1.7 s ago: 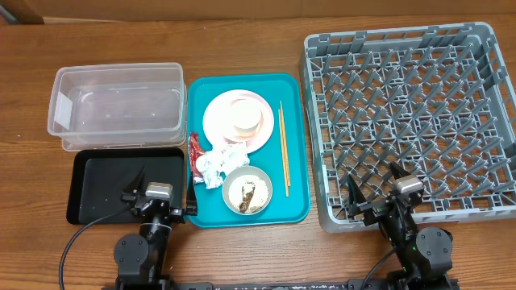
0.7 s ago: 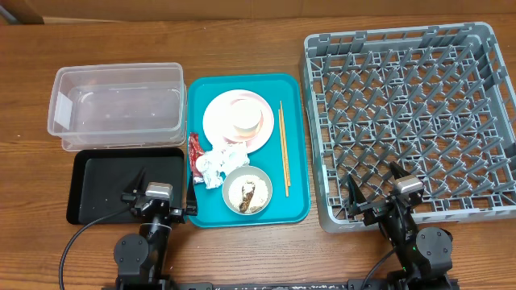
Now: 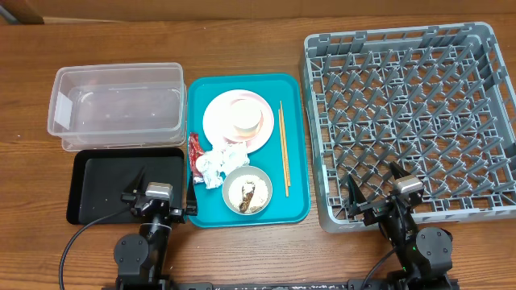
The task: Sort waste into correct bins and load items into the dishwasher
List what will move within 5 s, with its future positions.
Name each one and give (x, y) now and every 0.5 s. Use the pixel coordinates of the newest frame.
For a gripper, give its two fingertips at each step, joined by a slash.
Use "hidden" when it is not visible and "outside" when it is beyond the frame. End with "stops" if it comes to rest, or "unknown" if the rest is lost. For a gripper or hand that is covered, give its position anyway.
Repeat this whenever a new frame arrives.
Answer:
robot's left gripper: (147, 167)/(191, 173) (147, 167)/(191, 173) (147, 169)/(191, 174) (126, 163)/(179, 170) (163, 139)/(191, 145) (169, 159)/(170, 159) (168, 171)/(179, 170) (158, 156)/(200, 151) (175, 156)/(188, 154) (186, 169)/(198, 166) (189, 170)/(206, 167)

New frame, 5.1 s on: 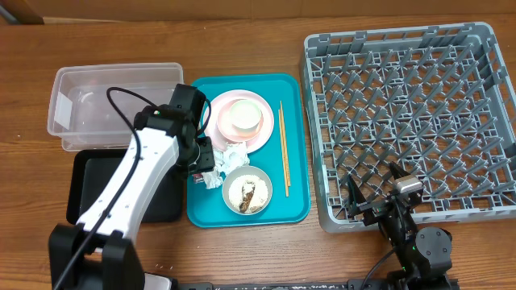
grey bowl: (247, 190) (247, 190) (247, 190) (247, 190) (247, 190) (247, 190) (249, 190) (249, 184) (243, 184) (228, 180) (176, 169)
white rice: (248, 193) (248, 193) (248, 193) (248, 193) (248, 193) (248, 193) (250, 193) (250, 187) (244, 186) (229, 183) (177, 171)
brown food scrap: (247, 197) (247, 197) (247, 197) (247, 197) (247, 197) (247, 197) (248, 197) (247, 192) hidden hidden (174, 177)
robot's left gripper: (190, 170)/(207, 167) (195, 170)/(209, 167) (238, 163)/(255, 164) (271, 187)/(285, 190) (269, 196)/(282, 198) (270, 195)/(278, 197) (272, 192)/(276, 193) (272, 189)/(274, 189) (268, 192)/(268, 192) (255, 183)/(255, 183) (200, 162)/(200, 162)

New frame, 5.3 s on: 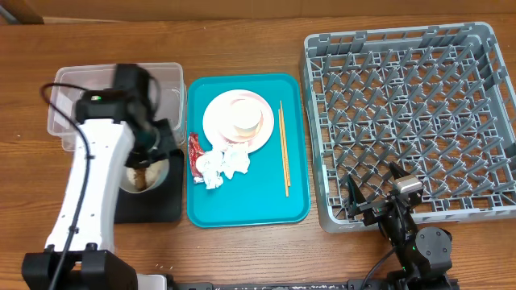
grey bowl: (143, 168) (126, 163) (122, 169) (124, 168) (126, 166) (124, 160) (124, 155) (129, 156) (150, 152) (206, 170) (263, 188)
white rice: (143, 170) (126, 166) (119, 175) (121, 184) (123, 194) (124, 193) stops
brown food scrap: (140, 176) (126, 171) (120, 179) (117, 197) (115, 215) stops
robot's left gripper: (164, 156)/(164, 156) (141, 150)/(142, 150) (120, 159)/(120, 159) (116, 155)/(116, 155) (118, 160)/(118, 160) (117, 156)/(117, 156) (112, 152)/(112, 152) (118, 156)/(118, 156) (149, 145)/(149, 145) (233, 167)/(234, 167) (288, 192)/(288, 192)

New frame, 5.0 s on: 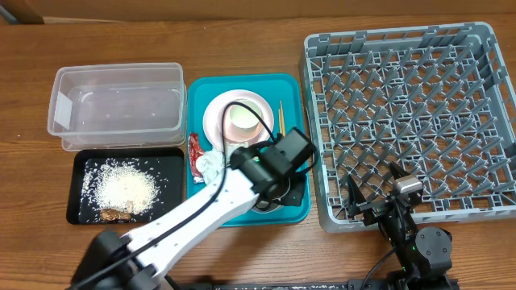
robot's left gripper: (288, 192)/(288, 192) (284, 194)/(284, 194) (274, 194)/(292, 197) (252, 162)/(274, 165) (226, 154)/(256, 156) (218, 153)/(255, 154) (218, 153)/(253, 153) (223, 152)/(246, 152) (230, 155)/(231, 155) (217, 165)/(236, 166) (199, 179)/(230, 177)

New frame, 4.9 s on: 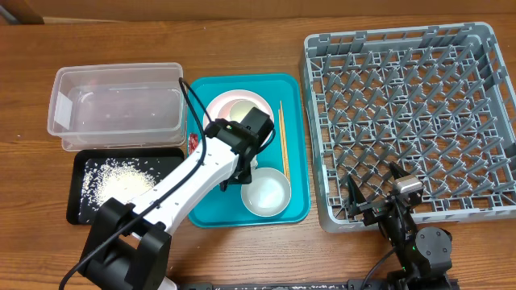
robot's left gripper: (204, 177)/(232, 176) (200, 182)/(230, 176) (218, 181)/(218, 181) (227, 167)/(230, 167) (238, 164)/(248, 163) (231, 168)/(256, 167) (232, 168)/(252, 168) (211, 173)/(239, 173) (195, 180)/(220, 175) (210, 174)/(210, 174) (229, 156)/(233, 155)

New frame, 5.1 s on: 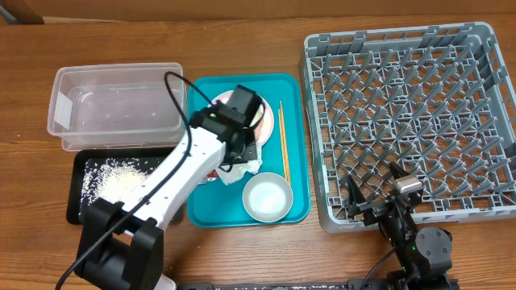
crumpled white napkin: (236, 165) (233, 172) (233, 172) (229, 176) (226, 180) (224, 181) (223, 182) (225, 181) (225, 181) (228, 179) (233, 175)
robot's left gripper: (236, 154)/(240, 154) (242, 150)/(258, 149) (248, 152)/(248, 152) (231, 169)/(231, 169) (221, 173)/(225, 173) (207, 176)/(212, 176) (200, 182)/(213, 181) (205, 178)/(212, 178) (210, 178)/(210, 178) (212, 174)/(212, 174) (221, 163)/(221, 163)

